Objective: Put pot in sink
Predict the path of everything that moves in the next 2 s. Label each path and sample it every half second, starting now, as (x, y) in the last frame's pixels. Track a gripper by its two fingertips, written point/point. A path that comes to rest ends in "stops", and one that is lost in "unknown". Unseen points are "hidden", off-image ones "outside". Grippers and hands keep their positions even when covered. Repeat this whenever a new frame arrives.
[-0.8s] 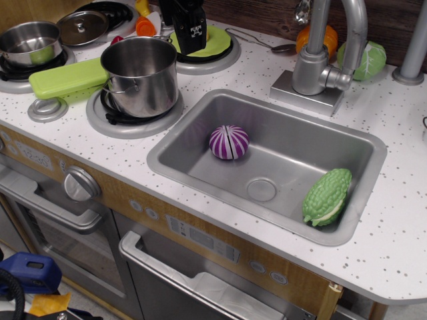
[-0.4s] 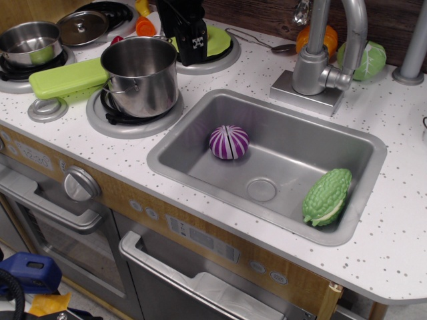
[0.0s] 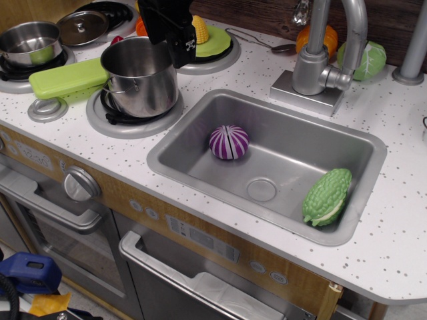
tall steel pot: (141, 76) (141, 76) (141, 76) (144, 80) (167, 80)
black robot gripper: (184, 65)/(157, 42) (177, 78)/(149, 57) (169, 90)/(143, 72) (171, 97)/(152, 83) (197, 99)/(185, 88)

